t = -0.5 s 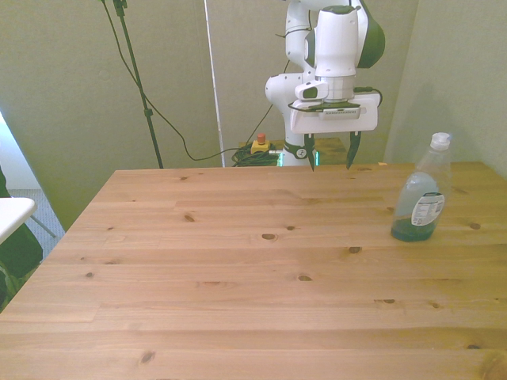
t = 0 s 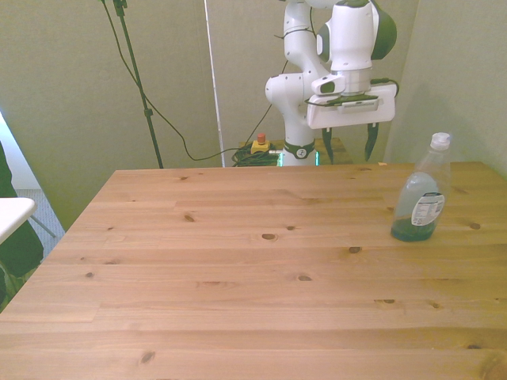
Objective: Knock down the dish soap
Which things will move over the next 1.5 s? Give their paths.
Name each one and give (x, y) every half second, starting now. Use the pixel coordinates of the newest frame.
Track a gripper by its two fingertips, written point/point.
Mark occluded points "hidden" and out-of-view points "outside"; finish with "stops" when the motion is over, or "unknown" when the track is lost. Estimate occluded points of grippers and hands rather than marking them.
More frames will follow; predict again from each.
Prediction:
robot gripper: (332, 164)/(367, 161) (372, 154)/(398, 153) (385, 165)/(396, 165) (403, 173)/(408, 173)

